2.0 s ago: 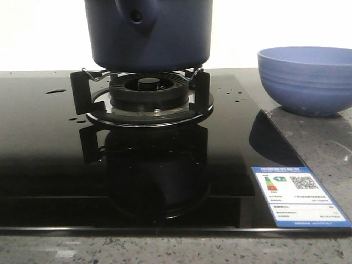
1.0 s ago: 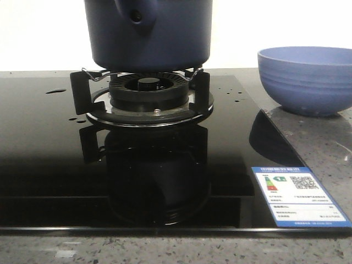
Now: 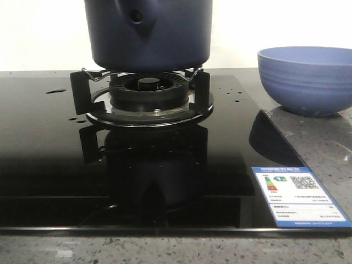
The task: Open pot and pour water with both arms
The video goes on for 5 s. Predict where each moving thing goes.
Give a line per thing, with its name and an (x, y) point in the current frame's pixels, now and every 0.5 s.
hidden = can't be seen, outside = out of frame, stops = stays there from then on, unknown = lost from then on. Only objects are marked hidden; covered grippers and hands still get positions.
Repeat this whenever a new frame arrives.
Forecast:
light blue ribbed bowl: (310, 80) (310, 80) (311, 80) (312, 67) (301, 3) hidden hidden hidden hidden hidden hidden

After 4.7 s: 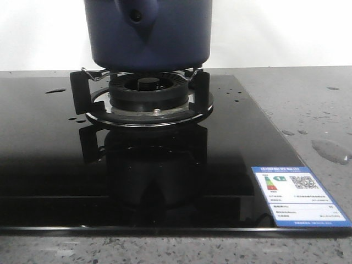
light blue ribbed bowl: hidden hidden hidden hidden hidden (335, 42) (344, 80) stops

